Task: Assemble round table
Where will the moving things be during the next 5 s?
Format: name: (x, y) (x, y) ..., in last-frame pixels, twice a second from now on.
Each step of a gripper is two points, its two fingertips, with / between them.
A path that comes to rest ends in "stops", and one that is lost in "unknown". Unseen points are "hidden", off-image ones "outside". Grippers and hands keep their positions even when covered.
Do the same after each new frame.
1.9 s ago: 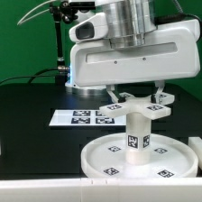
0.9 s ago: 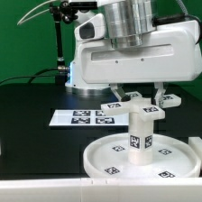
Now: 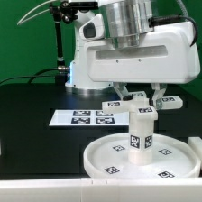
gripper: (131, 107)/(153, 108) (134, 106)/(149, 109) (140, 104)/(143, 110) (142, 104)/(142, 110) (144, 93)/(148, 100) (145, 87)/(153, 92) (144, 88)/(176, 88) (143, 90)/(182, 86) (143, 92)/(180, 85) (144, 94)/(174, 85) (151, 97)/(161, 89)

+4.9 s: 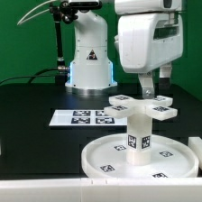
gripper: (152, 96)/(164, 88) (151, 99)/(151, 90) (147, 103)/(142, 94) (144, 105)/(140, 95) (142, 111)/(139, 100) (140, 112)/(138, 102) (139, 111)/(138, 104) (135, 111)/(141, 104) (128, 111)/(146, 105) (128, 110)/(151, 105) (128, 109)/(154, 106)

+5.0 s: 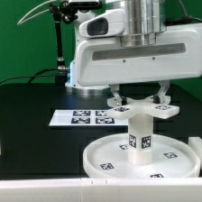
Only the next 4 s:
gripper: (128, 109)/(154, 106) (129, 107)/(155, 108) (131, 106)/(154, 109) (134, 106)/(150, 110) (137, 105)/(148, 111) (141, 105)/(144, 112) (146, 104)/(140, 112) (149, 104)/(139, 111) (149, 104)/(138, 111)

